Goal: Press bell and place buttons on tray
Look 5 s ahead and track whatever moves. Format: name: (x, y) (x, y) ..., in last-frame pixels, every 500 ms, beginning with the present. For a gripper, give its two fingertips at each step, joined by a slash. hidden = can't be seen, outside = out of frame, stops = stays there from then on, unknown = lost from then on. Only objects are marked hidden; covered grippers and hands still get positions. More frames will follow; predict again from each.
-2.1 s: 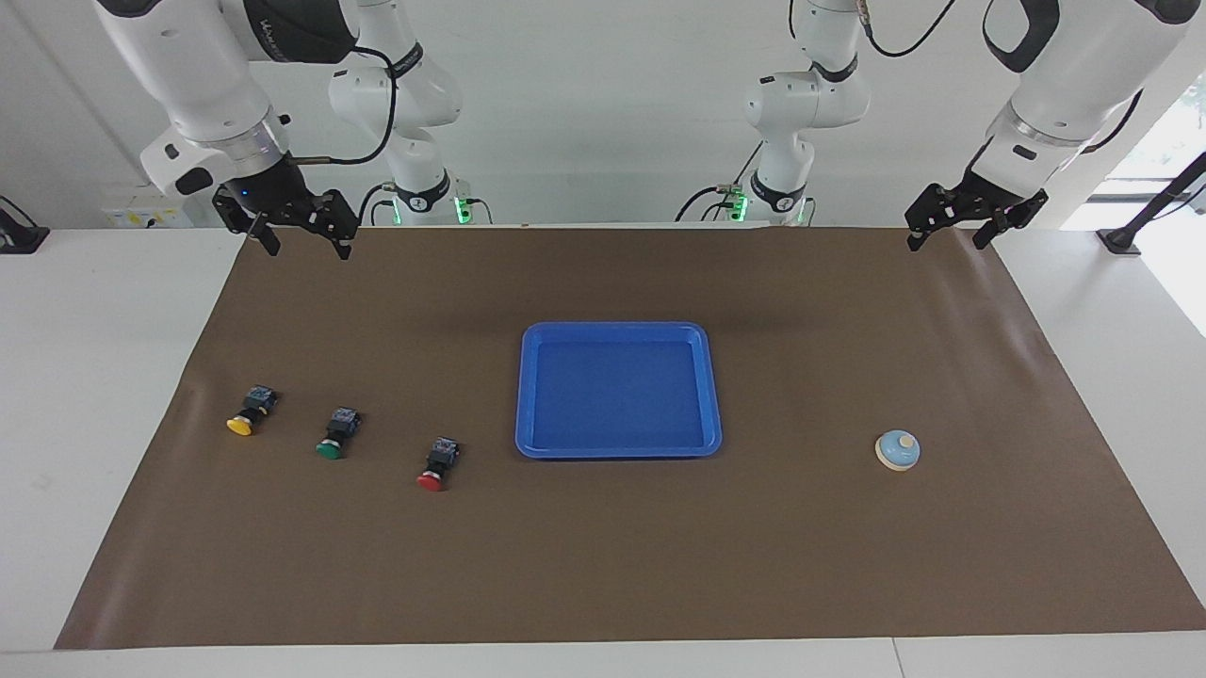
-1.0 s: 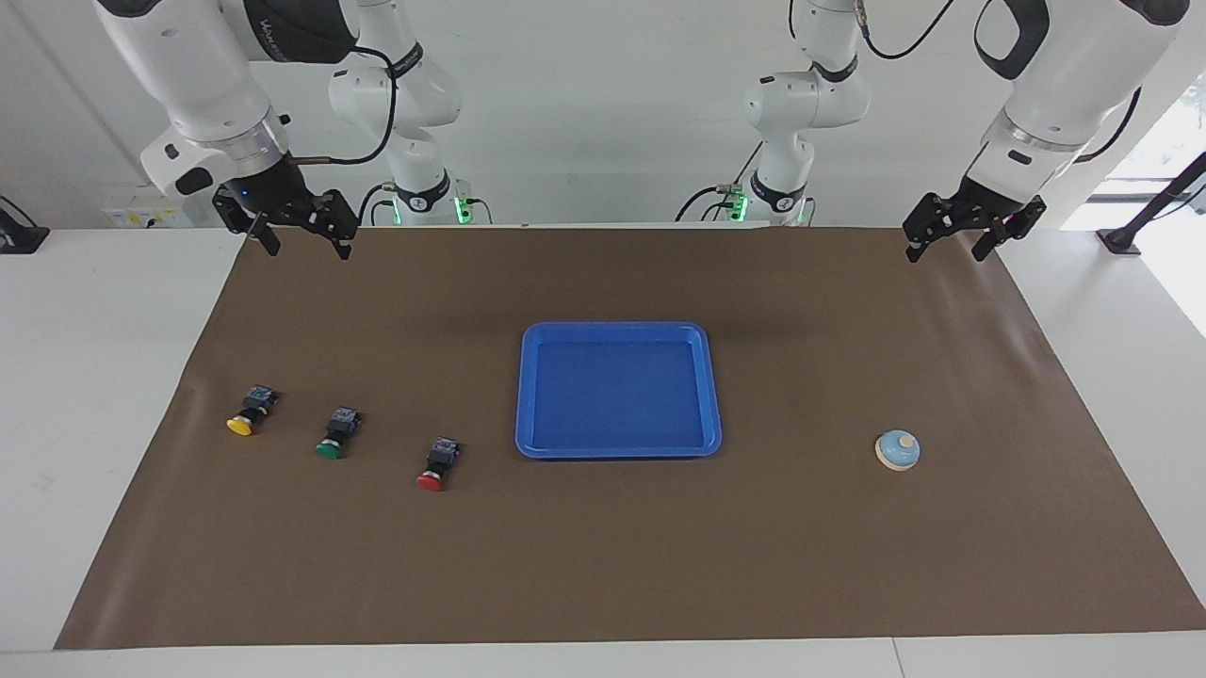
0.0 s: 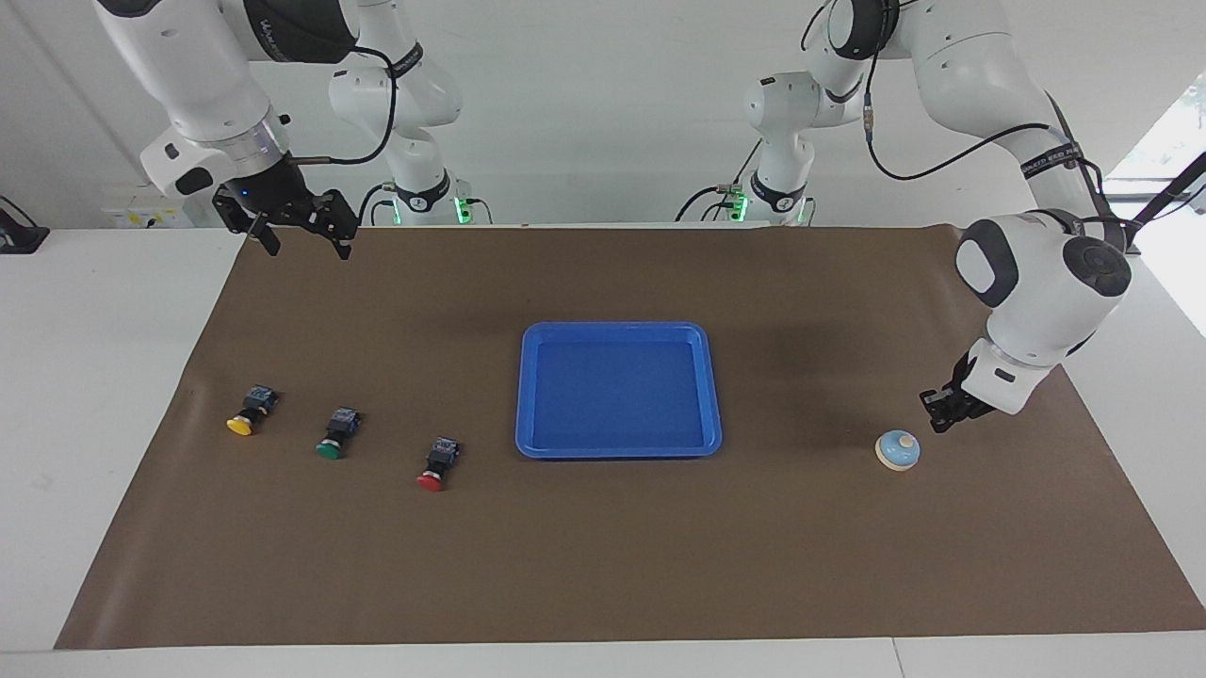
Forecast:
robot's left gripper: (942, 426)/(943, 426) (929, 438)/(930, 438) (916, 443)/(916, 443) (916, 441)/(916, 441) (951, 374)/(957, 373) (947, 252)/(1001, 247) (938, 225)/(1001, 221) (925, 253)/(987, 249) (914, 255)/(975, 251) stops
robot's right gripper: (277, 249)/(343, 253) (277, 249)/(343, 253) (277, 249)/(343, 253) (277, 249)/(343, 253) (278, 249)/(343, 253) (278, 249)/(343, 253) (278, 249)/(343, 253) (282, 247)/(347, 251) (284, 255)/(349, 259) (365, 324)/(424, 334) (400, 399)/(454, 409)

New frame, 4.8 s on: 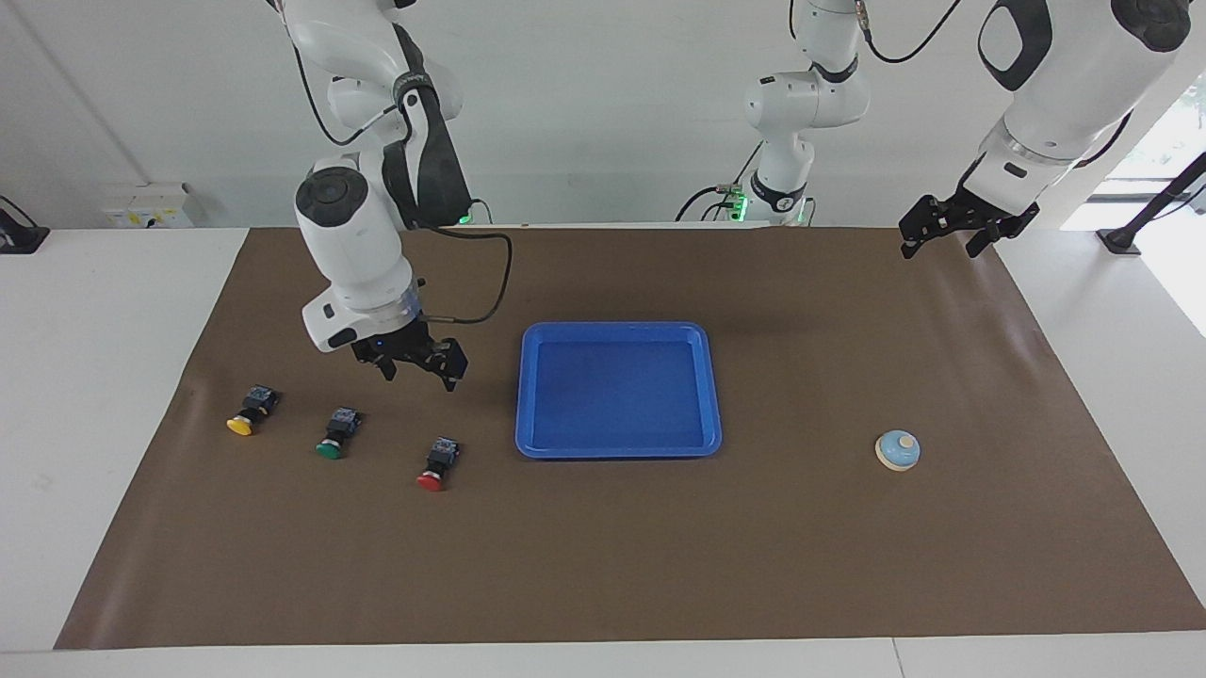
red push button: (437, 465) (437, 465) (437, 465) (437, 465) (437, 465) (446, 446) (517, 395) (555, 373) (564, 382) stops
robot's right gripper: (396, 382)/(451, 393) (405, 433)/(457, 444) (414, 453)/(465, 465) (413, 453)/(463, 464) (423, 457)/(454, 464) (433, 448)/(455, 452) (508, 385)/(532, 389) (554, 370)/(577, 372) (556, 377)/(578, 379) (557, 376)/(578, 378) (534, 370)/(585, 375)

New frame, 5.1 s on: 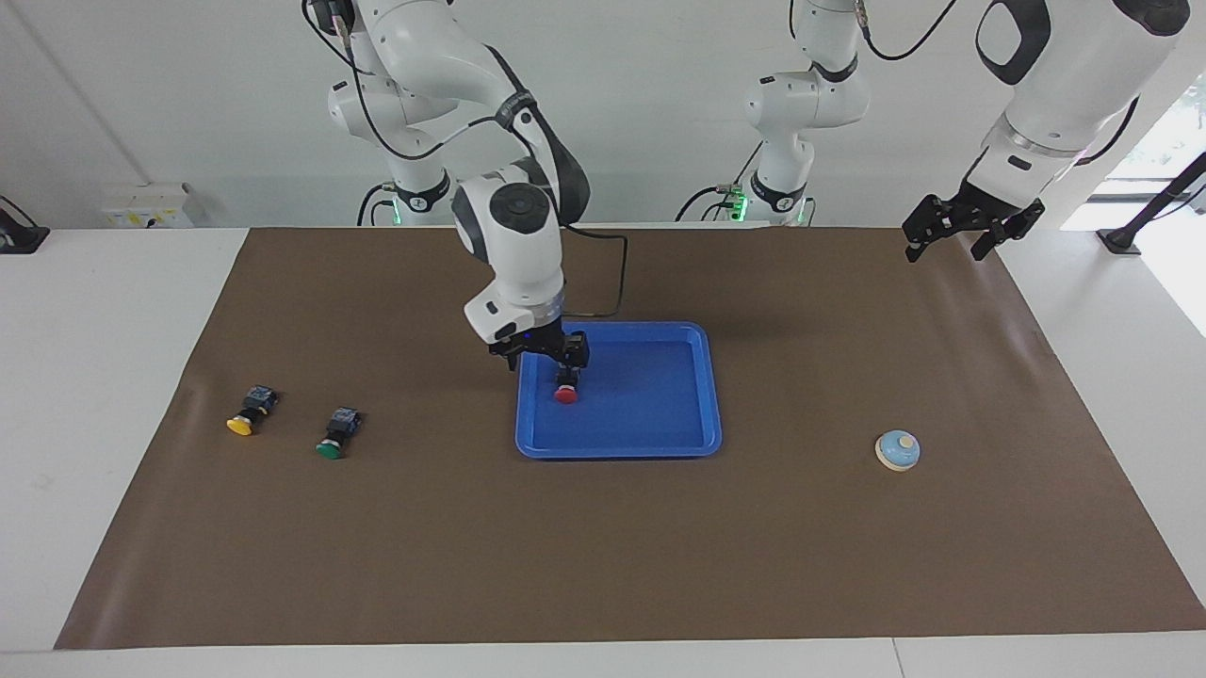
green push button: (337, 433) (337, 433) (337, 433) (337, 433) (337, 433) (339, 432) (362, 421) (470, 397) (625, 377) (627, 390) (618, 392)
robot's right gripper: (513, 368)/(565, 376) (362, 376)/(416, 390) (284, 387)/(336, 399) (300, 419)/(350, 429) (310, 429)/(358, 438) (332, 431)/(354, 435) (347, 419)/(371, 422) (514, 380)/(540, 384) (617, 380)/(641, 382) (615, 390)/(636, 392) (603, 387)/(638, 394)

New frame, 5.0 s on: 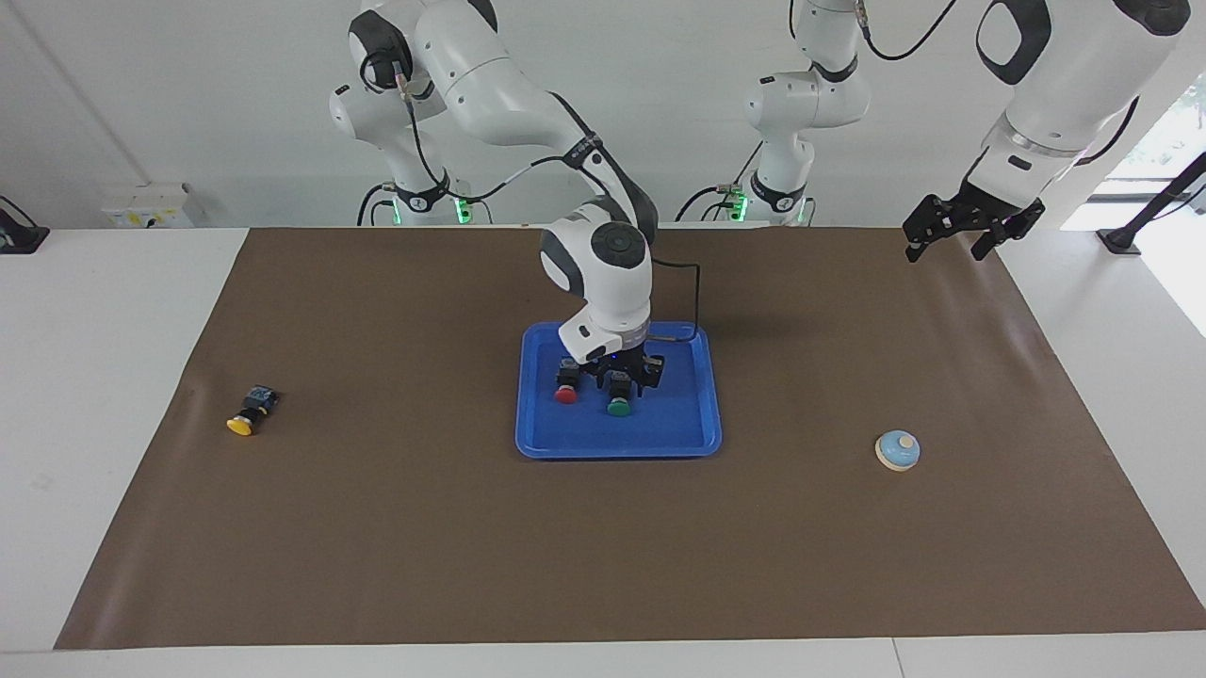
yellow push button: (251, 411) (251, 411) (251, 411) (251, 411) (251, 411) (251, 411) (251, 411) (260, 411) (358, 396) (531, 370) (646, 371)
robot's right gripper: (603, 387)/(638, 394) (547, 385)/(598, 403) (373, 393)/(427, 413) (237, 404)/(291, 417) (222, 399)/(268, 413) (229, 396)/(273, 411) (247, 401)/(276, 410) (259, 402)/(279, 406) (332, 389)/(357, 393) (529, 359)/(554, 362) (635, 364)/(658, 366)

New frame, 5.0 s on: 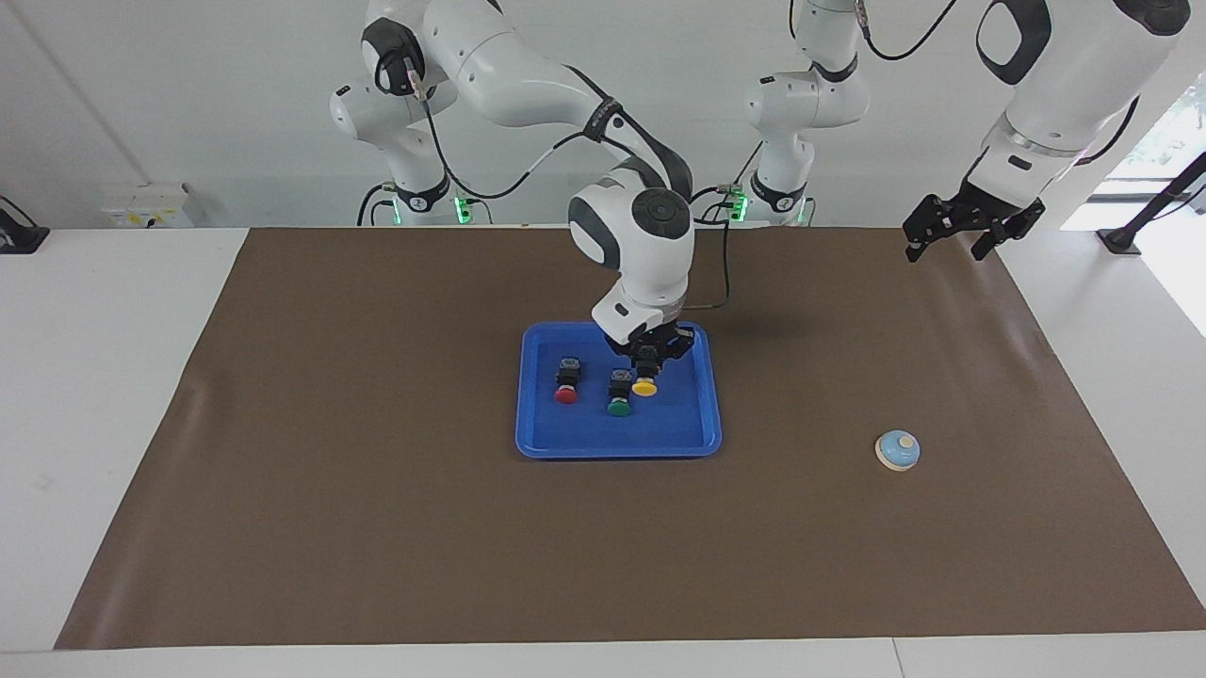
robot's left gripper: (916, 256)/(977, 253) (916, 256)/(977, 253) (916, 256)/(977, 253) (916, 256)/(977, 253) (916, 256)/(977, 253) (914, 257)/(975, 254) (953, 320)/(970, 318) (945, 406)/(946, 406) (926, 434)/(927, 434) (921, 437)/(921, 437) (913, 443)/(914, 442)
robot's right gripper: (635, 364)/(658, 366) (650, 368)/(671, 369) (642, 367)/(678, 369) (594, 371)/(646, 380) (409, 359)/(469, 372) (278, 311)/(343, 316) (255, 242)/(323, 247) stops

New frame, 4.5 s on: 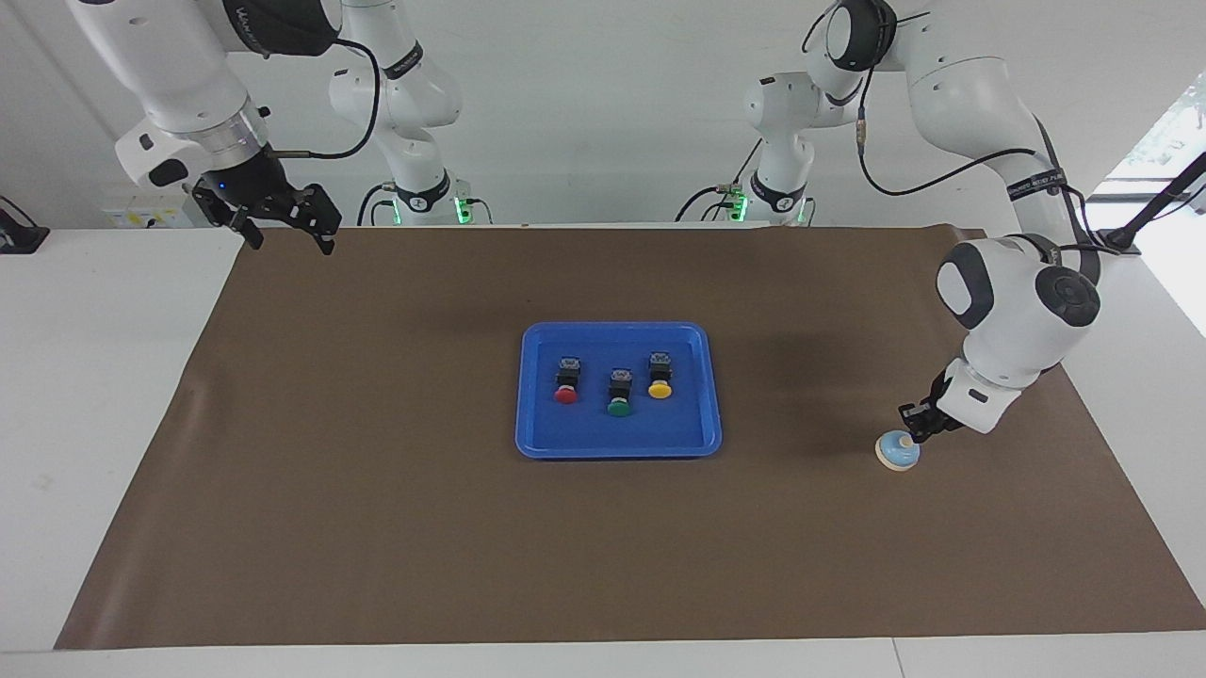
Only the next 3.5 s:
robot's left gripper: (921, 437)/(922, 437) (913, 443)/(914, 442) (930, 429)/(931, 429) (958, 339)/(992, 334) (946, 277)/(1004, 270) (944, 274)/(1002, 267) (939, 277)/(997, 270) (934, 275)/(992, 268)

